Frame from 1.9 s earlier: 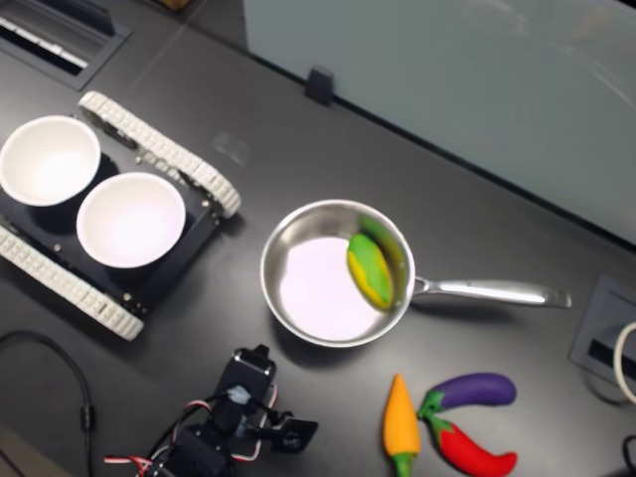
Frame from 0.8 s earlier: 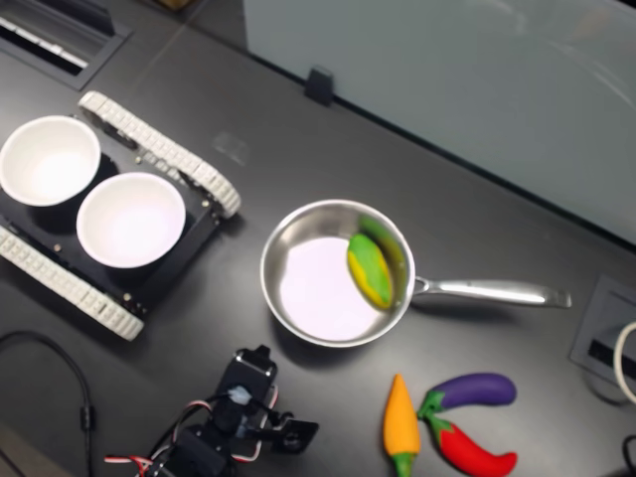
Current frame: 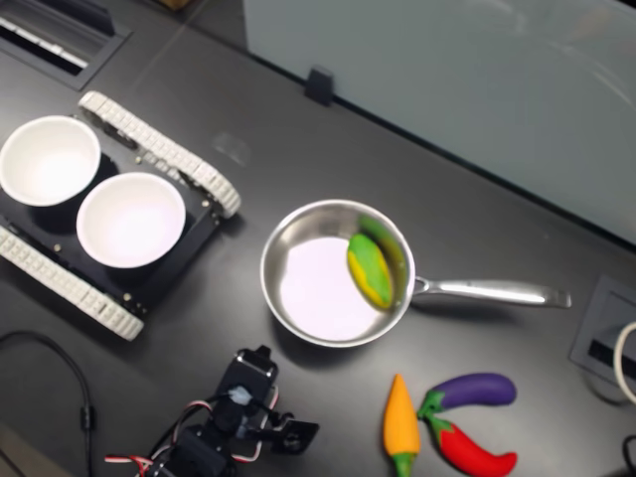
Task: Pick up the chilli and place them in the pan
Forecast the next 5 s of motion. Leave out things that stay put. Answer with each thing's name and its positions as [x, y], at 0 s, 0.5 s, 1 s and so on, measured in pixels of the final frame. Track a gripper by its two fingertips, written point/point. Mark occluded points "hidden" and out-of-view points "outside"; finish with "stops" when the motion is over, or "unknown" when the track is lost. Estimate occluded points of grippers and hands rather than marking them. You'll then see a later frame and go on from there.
black robot gripper: [265, 349]/[262, 353] [262, 350]/[259, 354] [265, 360]/[262, 364] [276, 364]/[273, 368] [292, 371]/[288, 375] [315, 376]/[310, 379] [339, 380]/[335, 383] [366, 388]/[360, 391] [395, 406]/[388, 408] [414, 408]/[398, 412] [431, 405]/[395, 414]

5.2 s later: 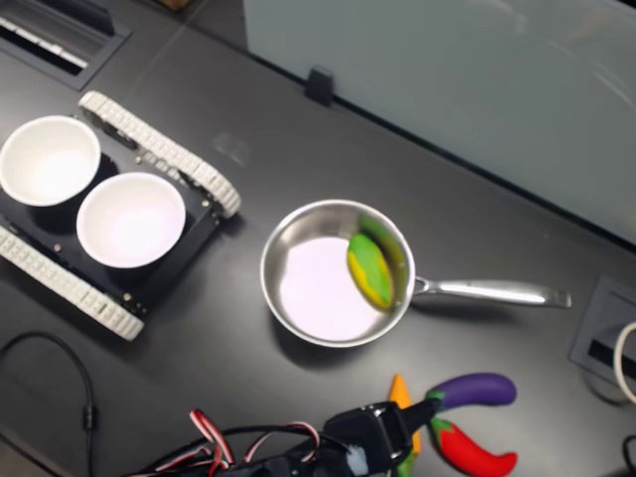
orange toy chilli: [401, 426] [401, 426] [401, 426] [401, 426] [401, 426] [401, 426] [400, 427] [396, 427] [393, 428] [419, 425] [450, 415]
black robot gripper: [437, 403]/[392, 415] [441, 409]/[385, 420] [436, 417]/[377, 425] [431, 423]/[375, 429] [429, 428]/[376, 433] [429, 434]/[380, 437] [424, 438]/[383, 439] [412, 439]/[383, 440] [399, 439]/[384, 440] [428, 438]/[411, 440] [459, 427]/[442, 429]

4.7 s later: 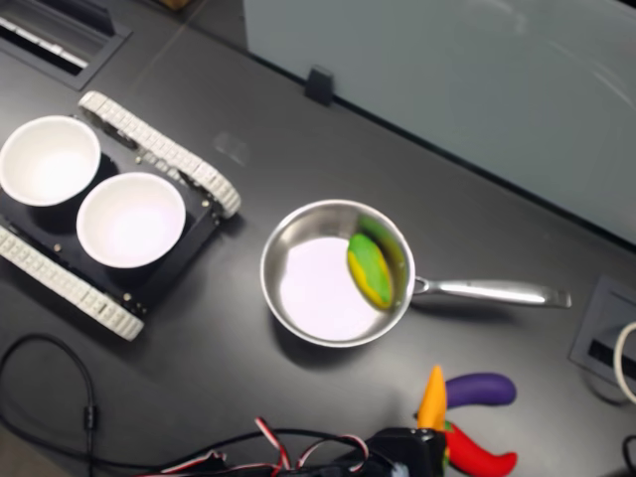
orange toy chilli: [431, 424] [463, 409] [409, 340] [357, 275] [324, 238] [325, 245] [324, 255] [324, 266] [312, 284] [296, 297] [296, 297]
black robot gripper: [440, 437]/[423, 439] [471, 419]/[454, 422] [418, 348]/[404, 354] [367, 280]/[356, 291] [333, 241]/[325, 253] [334, 247]/[324, 259] [337, 253]/[322, 270] [341, 259]/[321, 280] [350, 248]/[318, 282] [339, 247]/[308, 288] [314, 271]/[290, 307]

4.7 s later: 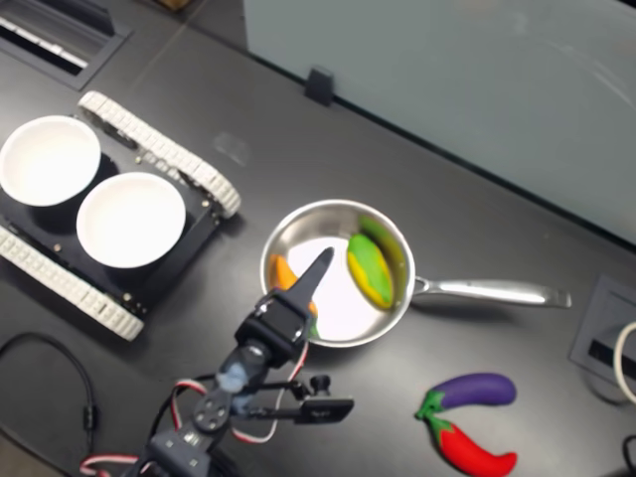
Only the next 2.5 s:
black robot gripper: [330, 249]/[302, 291] [303, 285]/[283, 317] [276, 320]/[263, 343] [264, 347]/[258, 356] [262, 353]/[259, 358] [261, 351]/[258, 355]

